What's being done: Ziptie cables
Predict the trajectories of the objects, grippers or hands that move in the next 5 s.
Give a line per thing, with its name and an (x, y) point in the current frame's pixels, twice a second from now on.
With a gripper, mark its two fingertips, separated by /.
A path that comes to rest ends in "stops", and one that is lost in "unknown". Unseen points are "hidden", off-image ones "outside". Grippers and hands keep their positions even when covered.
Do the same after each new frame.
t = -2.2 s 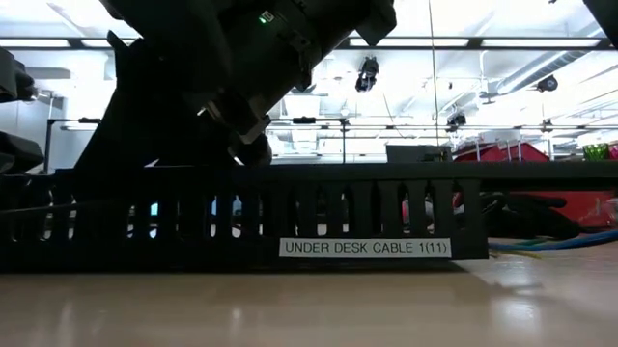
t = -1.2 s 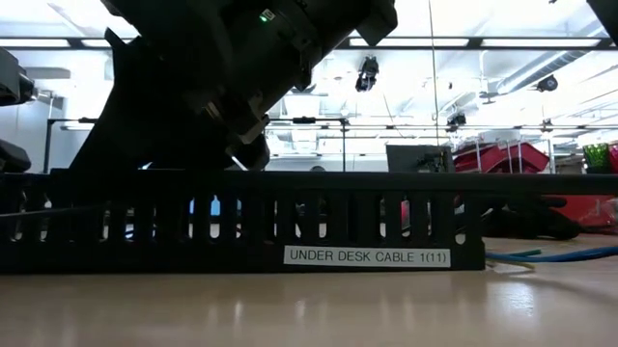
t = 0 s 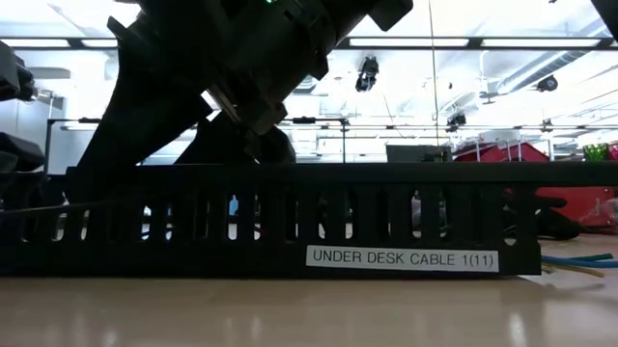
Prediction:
black slotted cable tray: (280, 221) (283, 222) (286, 222) (287, 222) (284, 223) (286, 223) (290, 223) (296, 223) stops
bundle of coloured cables: (324, 244) (327, 245) (330, 246) (331, 246) (327, 245) (328, 245) (332, 245) (338, 245) stops
black zip tie: (46, 209) (52, 214) (57, 218) (59, 218) (64, 221) (66, 221) (73, 218) (86, 213) (94, 214) (102, 216) (106, 218)
right gripper: (71, 191)/(154, 195) (75, 194)/(154, 197) (75, 195)/(153, 198) (73, 197)/(137, 199) (80, 206)/(106, 206) (86, 208)/(104, 208) (87, 206)/(114, 206) (83, 202)/(136, 203) (85, 207)/(128, 208) (88, 209)/(137, 209) (89, 208)/(156, 208)

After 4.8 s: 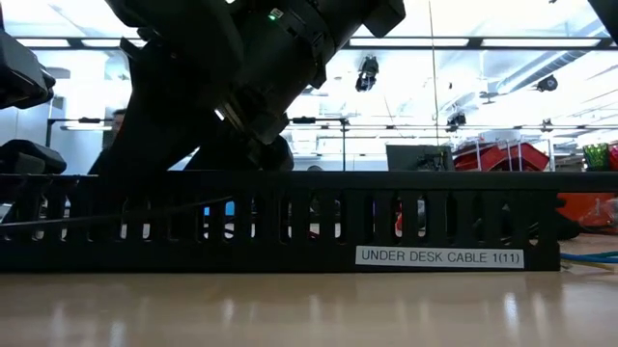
black slotted cable tray: (297, 221) (297, 221) (307, 222) (308, 222) (308, 220) (307, 218) (308, 219) (309, 221) stops
bundle of coloured cables: (340, 242) (340, 242) (351, 245) (352, 244) (351, 242) (351, 241) (352, 241) (352, 242) (353, 242) (356, 241) (358, 240)
black zip tie: (106, 218) (106, 219) (104, 216) (101, 213) (98, 209) (98, 206) (105, 208) (112, 210) (114, 210) (112, 208) (108, 204)
right gripper: (89, 208)/(156, 208) (89, 208)/(156, 208) (89, 200)/(165, 202) (87, 199)/(158, 200) (78, 196)/(145, 199) (71, 194)/(132, 197) (79, 199)/(125, 201) (87, 204)/(118, 204) (89, 206)/(118, 206) (84, 200)/(116, 200) (73, 193)/(116, 195)

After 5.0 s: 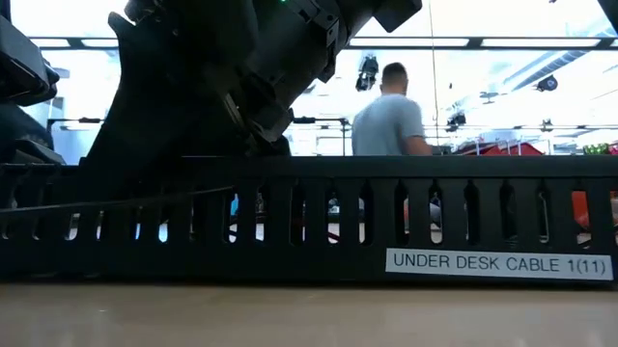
black zip tie: (108, 204) (111, 202) (120, 211) (135, 222) (134, 225) (130, 224) (125, 223) (120, 223) (124, 219) (121, 221) (122, 224)
black zip tie: hidden hidden (3, 197) (61, 242) (77, 262) (57, 260) (33, 257) (9, 254) (12, 251) (8, 241) (11, 246)
left gripper: (2, 214)/(19, 212) (2, 213)/(21, 211) (10, 204)/(31, 202) (28, 214)/(45, 212) (32, 215)/(47, 213) (29, 215)/(44, 213) (25, 215)/(40, 213) (21, 215)/(37, 213) (25, 215)/(41, 213) stops
right gripper: (73, 193)/(116, 195) (75, 191)/(145, 195) (87, 197)/(124, 199) (152, 180)/(191, 191) (186, 185)/(220, 193) (178, 201)/(212, 203) (160, 203)/(199, 205) (141, 204)/(185, 206) (140, 198)/(200, 200) (135, 198)/(183, 200) (135, 200)/(171, 202)

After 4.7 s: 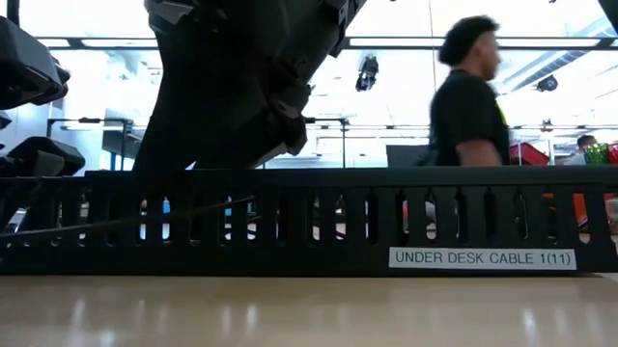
black slotted cable tray: (310, 222) (312, 222) (313, 222) (318, 223) stops
bundle of coloured cables: (354, 242) (356, 242) (358, 243) (362, 244) stops
black zip tie: (120, 223) (123, 225) (122, 224) (126, 225) (129, 224) (132, 223) (132, 224) (131, 226) (130, 228) (130, 232) (132, 233)
black zip tie: (5, 236) (15, 253) (10, 253) (18, 263) (27, 265) (37, 263) (26, 263) (13, 261) (8, 255) stops
left gripper: (23, 214)/(39, 212) (30, 214)/(45, 212) (29, 214)/(45, 212) (29, 214)/(44, 212) (32, 213)/(47, 211) (36, 214)/(51, 212) stops
right gripper: (131, 199)/(174, 200) (138, 202)/(169, 203) (128, 199)/(171, 201) (118, 197)/(167, 200) (116, 192)/(177, 196) (122, 192)/(186, 196) (123, 194)/(180, 197) (121, 195)/(171, 198) (119, 196)/(166, 199) (121, 199)/(161, 201) (123, 201)/(153, 202)

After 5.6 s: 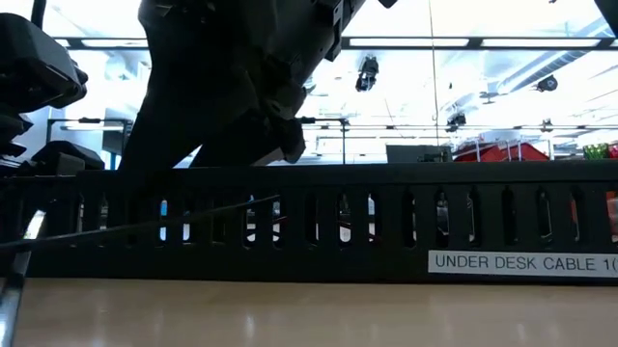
black zip tie: (133, 228) (131, 238) (145, 220) (143, 229) (143, 229) (141, 227) (141, 231) (141, 234) (141, 236) (142, 233) (137, 228)
black zip tie: (20, 262) (5, 241) (83, 256) (108, 262) (112, 264) (103, 262) (90, 263) (76, 264) (70, 264) (91, 263) (60, 263)
right gripper: (118, 194)/(176, 197) (114, 201)/(143, 202) (124, 202)/(147, 203) (106, 193)/(162, 196) (110, 204)/(143, 205) (110, 205)/(141, 206) (100, 202)/(144, 204) (89, 198)/(146, 202) (83, 195)/(150, 201) (91, 196)/(156, 201) (73, 194)/(144, 200)

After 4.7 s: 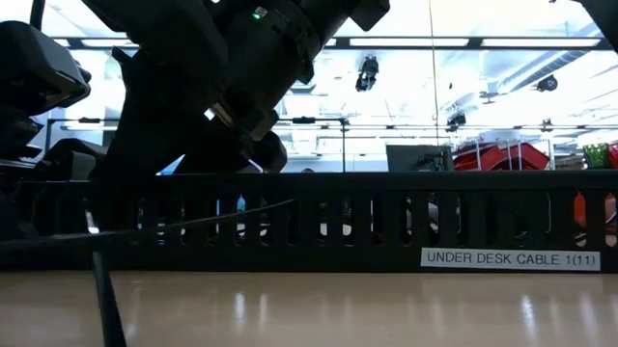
black zip tie: (143, 232) (133, 225) (133, 234) (133, 235) (133, 231) (133, 227) (133, 225) (132, 225) (133, 222) (137, 218) (137, 218)
black zip tie: (99, 262) (34, 264) (27, 265) (27, 266) (32, 265) (37, 264) (37, 264) (35, 264) (41, 263) (55, 262) (55, 262)
left gripper: (44, 217)/(60, 215) (29, 215)/(44, 213) (27, 216)/(42, 214) (24, 212)/(44, 212) (20, 204)/(48, 208) (16, 196)/(52, 204) (10, 200)/(41, 206) (3, 212)/(20, 212) outside outside outside
right gripper: (95, 197)/(158, 201) (58, 193)/(135, 199) (51, 197)/(112, 202) (57, 180)/(112, 192) (71, 149)/(129, 173) (85, 118)/(145, 153) (93, 114)/(156, 150) (95, 128)/(164, 157) (92, 140)/(162, 164) (84, 152)/(153, 173) (72, 173)/(134, 186)

